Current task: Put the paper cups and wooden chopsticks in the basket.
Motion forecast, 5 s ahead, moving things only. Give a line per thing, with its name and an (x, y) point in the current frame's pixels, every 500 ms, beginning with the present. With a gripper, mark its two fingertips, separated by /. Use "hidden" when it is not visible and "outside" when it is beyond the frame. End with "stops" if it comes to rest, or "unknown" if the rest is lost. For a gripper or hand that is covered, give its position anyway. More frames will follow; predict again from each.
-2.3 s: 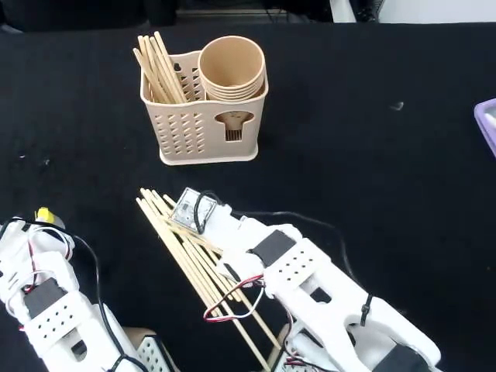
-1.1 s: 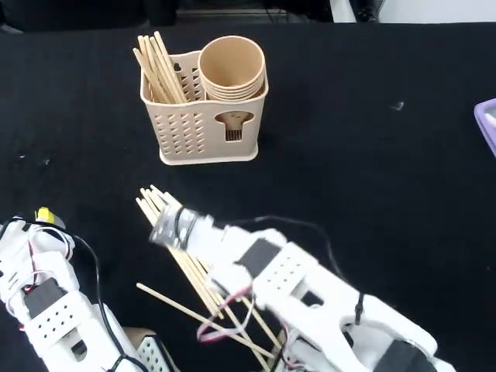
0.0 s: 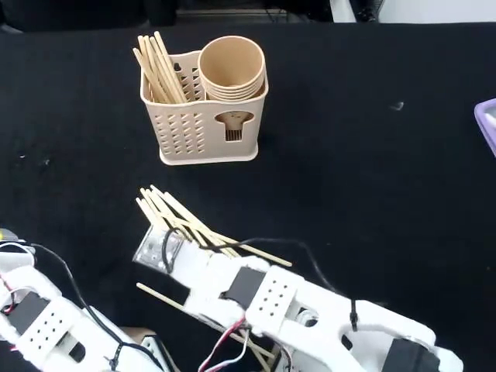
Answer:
wooden chopstick: (225, 240) (225, 240) (223, 244) (221, 248) (219, 252) (223, 258) (228, 264) stops
wooden chopstick: (205, 321) (205, 321) (216, 295) (226, 270) (236, 244) (236, 233) (236, 223) (236, 219) (235, 220) (232, 224) (221, 179)
wooden chopstick: (233, 267) (233, 267) (234, 267) (235, 266) (236, 265) (240, 263) (245, 262) (246, 261) (247, 258) (247, 251) (237, 210)
right gripper: (198, 301)/(208, 285) (194, 319)/(198, 312) (204, 293)/(209, 286) (214, 268)/(220, 260) (225, 242)/(231, 235) (227, 245)/(237, 234) (230, 248)/(243, 233) (234, 253)/(249, 234) (234, 252)/(246, 234) (231, 244)/(239, 232) (223, 204)/(230, 196)

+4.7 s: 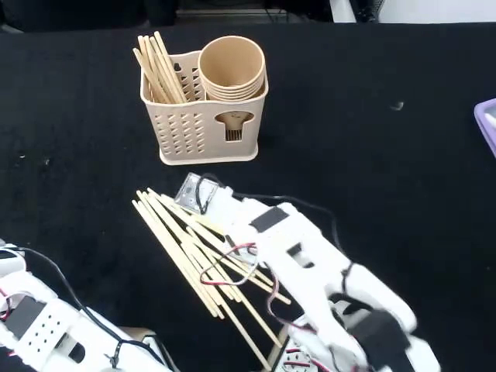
wooden chopstick: (229, 266) (229, 266) (229, 266) (229, 266) (229, 266) (229, 266) (229, 266) (225, 263) (219, 260) (220, 251) (222, 241)
wooden chopstick: (231, 226) (215, 148) (199, 70) (168, 27) (157, 26) (164, 52) (173, 75) (174, 80) stops
wooden chopstick: (246, 248) (231, 185) (215, 121) (173, 49) (159, 38) (160, 55) (166, 76) (167, 81) stops
right gripper: (230, 240)/(236, 232) (218, 180)/(227, 172) (205, 120)/(217, 111) (161, 38)/(176, 33) (145, 17)/(159, 14) (157, 49)/(169, 41) (174, 62)/(188, 56) (190, 144)/(205, 133) (206, 242)/(220, 226) (209, 255)/(223, 238) (209, 245)/(222, 230)

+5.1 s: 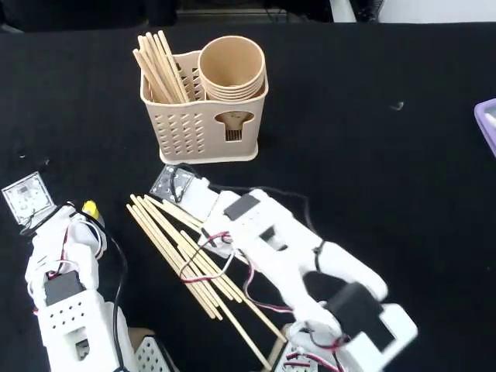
wooden chopstick: (171, 261) (171, 261) (167, 264) (166, 265) (166, 265) (166, 265) stops
wooden chopstick: (174, 250) (174, 250) (171, 254) (171, 254) (171, 254) (171, 254) (171, 254) (169, 255) stops
wooden chopstick: (222, 239) (221, 239) (231, 240) (225, 220) (220, 199) (219, 195) stops
wooden chopstick: (203, 234) (203, 234) (198, 242) (201, 239) (203, 237) (202, 237) (200, 237) (194, 227) (186, 215) (171, 180) (148, 75)
wooden chopstick: (217, 242) (217, 242) (223, 247) (225, 241) (227, 235) (224, 241) (219, 241) (214, 233) (208, 223) (195, 194) (168, 101)
right gripper: (209, 243)/(222, 228) (209, 243)/(220, 231) (212, 244)/(220, 234) (212, 240)/(221, 227) (211, 235)/(223, 219) (203, 245)/(217, 227) (201, 245)/(210, 233) (199, 236)/(206, 226) (196, 226)/(202, 216) (183, 195)/(191, 185) (148, 90)/(162, 79)

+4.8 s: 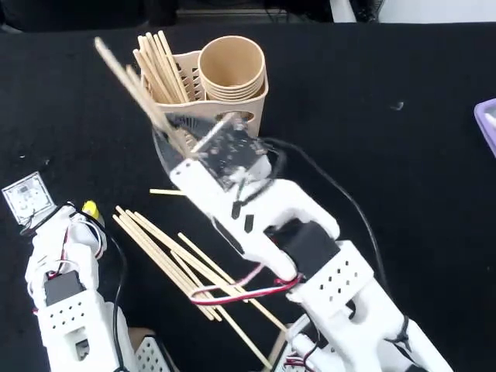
wooden chopstick: (219, 195) (219, 195) (219, 195) (219, 195) (219, 195) (217, 199) (218, 226) (217, 255) stops
wooden chopstick: (146, 105) (151, 31) (151, 43) (159, 96) stops
wooden chopstick: (173, 133) (161, 53) (157, 50) (167, 82) stops
right gripper: (153, 128)/(165, 116) (140, 34)/(157, 22) (143, 45)/(157, 36) (154, 57)/(170, 45) (209, 203)/(223, 191) (226, 213)/(238, 197) (232, 240)/(243, 224) (225, 272)/(236, 256) (214, 286)/(226, 268) (212, 286)/(223, 270) (213, 279)/(222, 265)

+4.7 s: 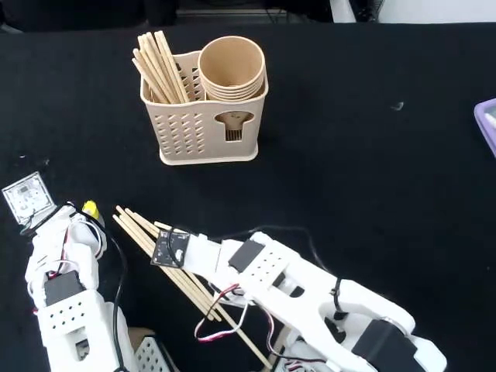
wooden chopstick: (190, 257) (194, 250) (199, 244) (203, 238) (210, 236) (225, 241) (224, 240) (223, 233) (197, 165) (172, 96) (152, 48)
wooden chopstick: (231, 290) (237, 279) (242, 268) (246, 263) stops
wooden chopstick: (215, 261) (217, 257) (220, 252) (227, 249) (238, 248) (246, 251) (247, 251) (248, 243) (218, 176) (187, 109) (162, 62)
right gripper: (212, 287)/(222, 271) (214, 274)/(222, 261) (216, 261)/(223, 250) (222, 254)/(229, 243) (232, 257)/(241, 241) (231, 259)/(241, 242) (219, 255)/(229, 239) (224, 239)/(230, 231) (192, 162)/(200, 155) (159, 86)/(169, 79) (137, 31)/(149, 23)

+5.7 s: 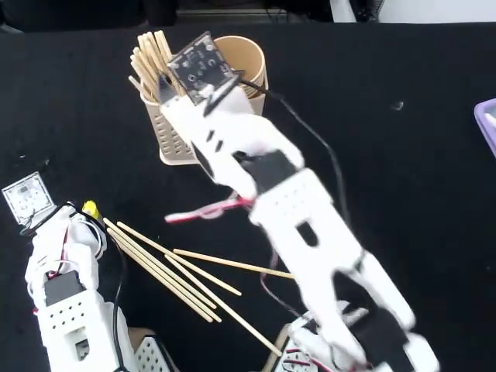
wooden chopstick: (157, 275) (157, 275) (157, 275) (156, 274) (169, 262) (196, 240) (208, 232) (212, 231) (210, 229) (208, 229) (206, 230)
wooden chopstick: (164, 275) (164, 275) (164, 275) (164, 274) (177, 261) (205, 239) (219, 232) (223, 231) (220, 231) (218, 232) (216, 234)
wooden chopstick: (160, 263) (160, 263) (160, 263) (160, 263) (170, 252) (196, 229) (211, 219) (213, 216) (210, 217) (206, 218) (205, 219)
wooden chopstick: (179, 259) (179, 259) (179, 259) (178, 260) (185, 253) (204, 236) (218, 227) (218, 223) (216, 224) (213, 225) (212, 226)
wooden chopstick: (223, 305) (223, 305) (223, 305) (222, 304) (232, 289) (251, 262) (257, 253) (256, 253) (255, 252) (254, 253) (253, 256)
wooden chopstick: (246, 266) (246, 266) (246, 266) (245, 268) (248, 265) (259, 257) (266, 251) (261, 248) (256, 248) (242, 246) (226, 242)
left gripper: (88, 202)/(94, 205) (88, 202)/(94, 205) (44, 215)/(50, 216) stops
right gripper: (160, 73)/(174, 60) (192, 269)/(205, 253) (182, 295)/(197, 273) (180, 297)/(193, 275) (188, 281)/(199, 262) (210, 250)/(220, 236) (225, 247)/(236, 230) (226, 250)/(239, 231) (210, 240)/(220, 225) (200, 234)/(208, 221) (200, 232)/(208, 221)

